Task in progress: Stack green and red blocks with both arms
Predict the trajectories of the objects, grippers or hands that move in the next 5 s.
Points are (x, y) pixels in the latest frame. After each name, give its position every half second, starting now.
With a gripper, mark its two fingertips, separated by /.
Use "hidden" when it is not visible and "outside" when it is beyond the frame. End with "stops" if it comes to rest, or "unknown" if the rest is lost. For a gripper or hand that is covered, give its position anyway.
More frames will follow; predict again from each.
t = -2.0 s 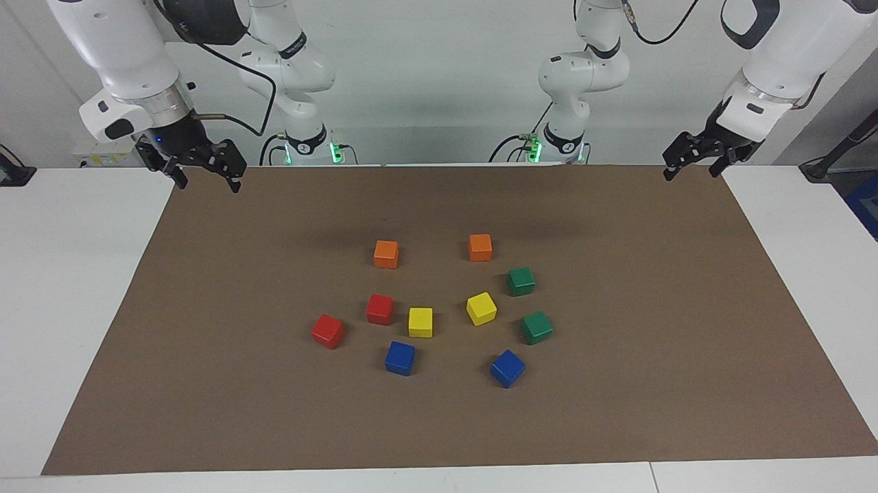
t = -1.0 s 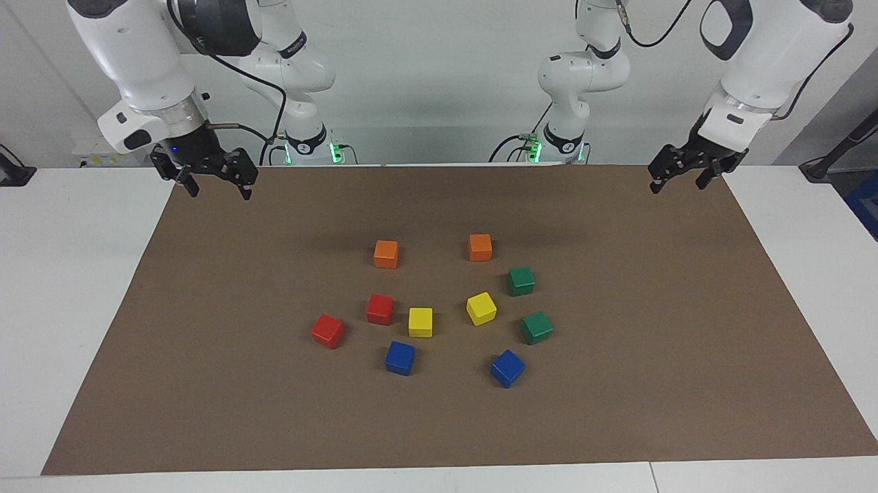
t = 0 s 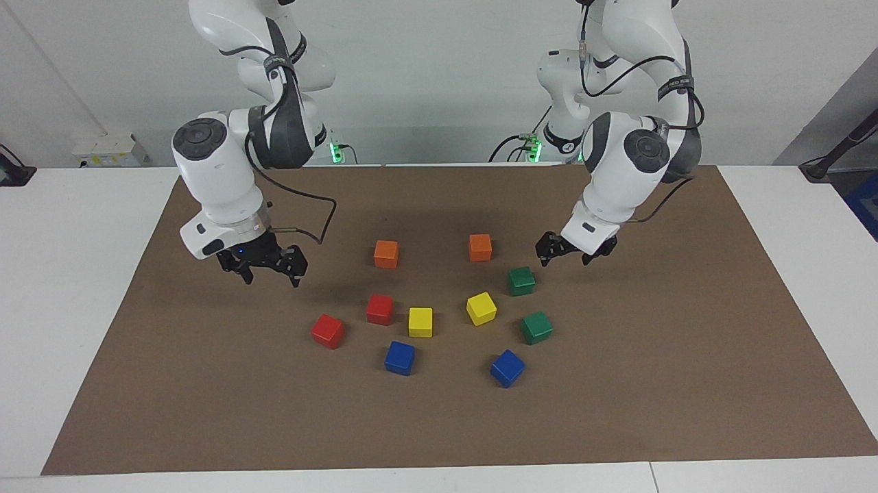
red cube: (328, 331) (328, 331) (328, 331) (328, 331) (328, 331) (328, 331) (328, 331) (328, 331) (323, 329) (296, 315) (260, 292)
green cube: (520, 281) (520, 281) (520, 281) (520, 281) (520, 281) (527, 280) (584, 273) (644, 273) (650, 274) (644, 278) (642, 279)
robot's left gripper: (546, 264)/(583, 262) (519, 270)/(554, 264) (509, 279)/(541, 271) (503, 283)/(536, 274) (504, 288)/(537, 280) (512, 290)/(532, 285) (568, 281)/(588, 277) (634, 278)/(654, 277) (638, 280)/(658, 279) (633, 284)/(653, 283) (633, 285)/(652, 282)
robot's right gripper: (251, 281)/(294, 284) (255, 312)/(298, 314) (295, 326)/(339, 330) (300, 332)/(342, 339) (300, 328)/(337, 342) (306, 330)/(342, 344) (308, 330)/(343, 343) (310, 328)/(344, 342) (317, 331)/(337, 339) (266, 323)/(291, 322) (249, 296)/(272, 294)

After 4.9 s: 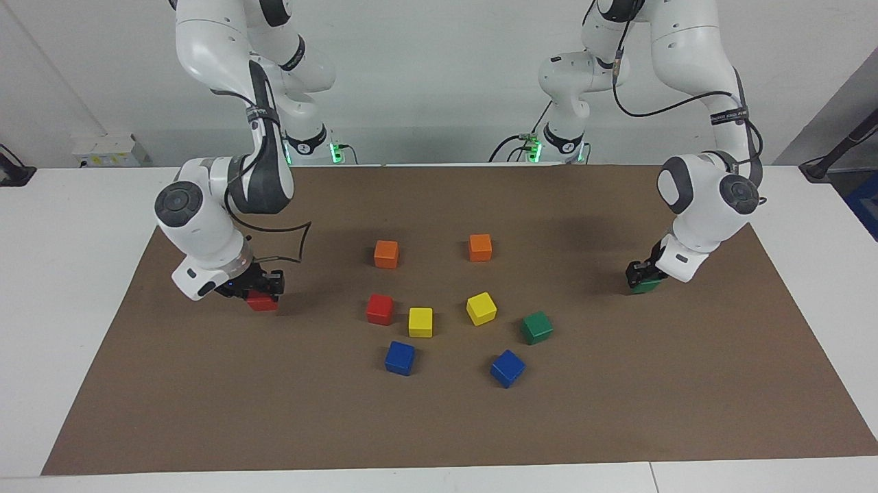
robot's left gripper: (633, 285)/(652, 282) (630, 286)/(649, 284) (629, 286)/(649, 284) (626, 286)/(660, 282) (617, 298)/(653, 290) (560, 330)/(594, 314) (531, 337)/(565, 322) (523, 335)/(557, 321) stops
robot's right gripper: (251, 301)/(274, 299) (242, 287)/(265, 285) (244, 289)/(267, 286) (245, 293)/(268, 291) (246, 295)/(268, 293) (246, 296)/(269, 293) (237, 295)/(274, 291) (241, 291)/(283, 288) (319, 282)/(363, 282) (347, 303)/(390, 303) (343, 309)/(384, 316)

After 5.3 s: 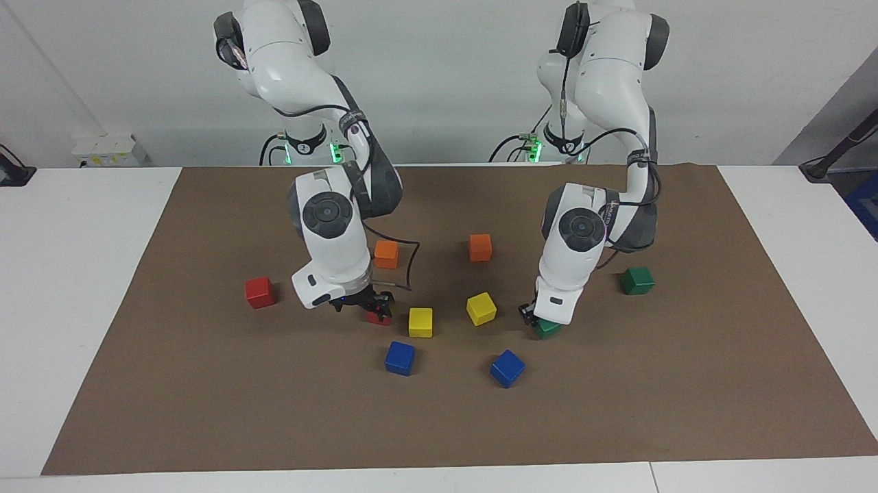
red cube: (380, 310) (380, 310) (380, 310) (377, 310) (325, 316) (259, 312) (251, 295) (246, 285) stops
green cube: (545, 322) (610, 288) (654, 267) stops
robot's left gripper: (535, 323)/(554, 314) (616, 277)/(639, 271) (642, 264)/(664, 264) (641, 265)/(663, 265) (640, 265)/(662, 265) (638, 266)/(659, 265) (638, 265)/(659, 265) (637, 266)/(658, 266) (632, 264)/(668, 263) (643, 257)/(682, 257) (668, 208)/(711, 207)
robot's right gripper: (341, 309)/(380, 318) (356, 304)/(394, 313) (356, 309)/(392, 318) (365, 312)/(387, 317) (318, 321)/(342, 324) (240, 322)/(266, 319) (234, 293)/(259, 290) (233, 291)/(258, 287) stops

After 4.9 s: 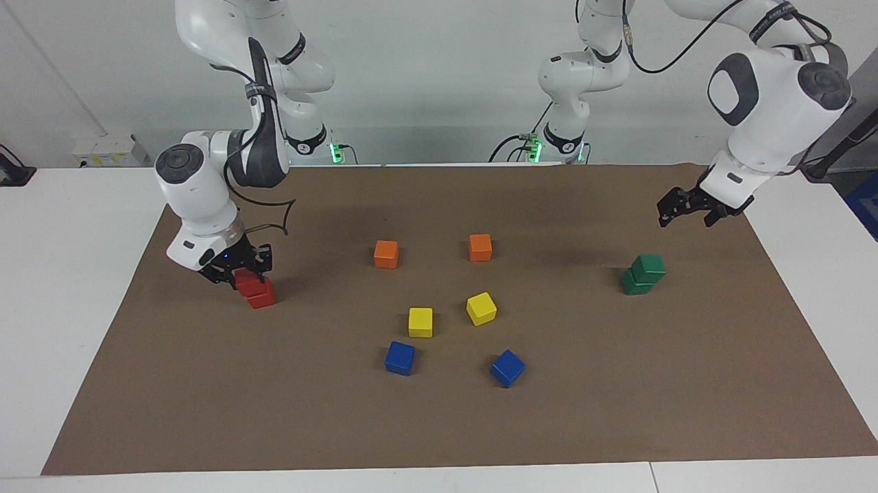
robot's left gripper: (665, 223)/(707, 222) (671, 181)/(715, 180) (677, 184)/(721, 184) (672, 183)/(716, 182) (673, 178)/(717, 178) stops
robot's right gripper: (237, 287)/(261, 281) (239, 287)/(263, 281) (240, 288)/(264, 282) (241, 288)/(264, 283) (241, 288)/(264, 283) (241, 288)/(264, 283) (237, 288)/(267, 282) (225, 288)/(268, 281) (198, 238)/(250, 232) (195, 230)/(248, 225) (192, 203)/(245, 197)

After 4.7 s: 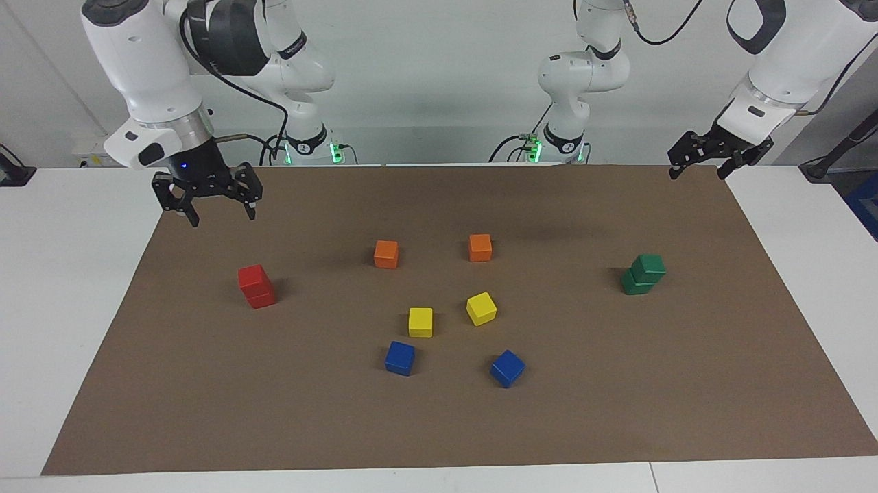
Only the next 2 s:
robot's right gripper: (198, 223)/(250, 217) (192, 191)/(244, 186) (186, 189)/(238, 185) stops

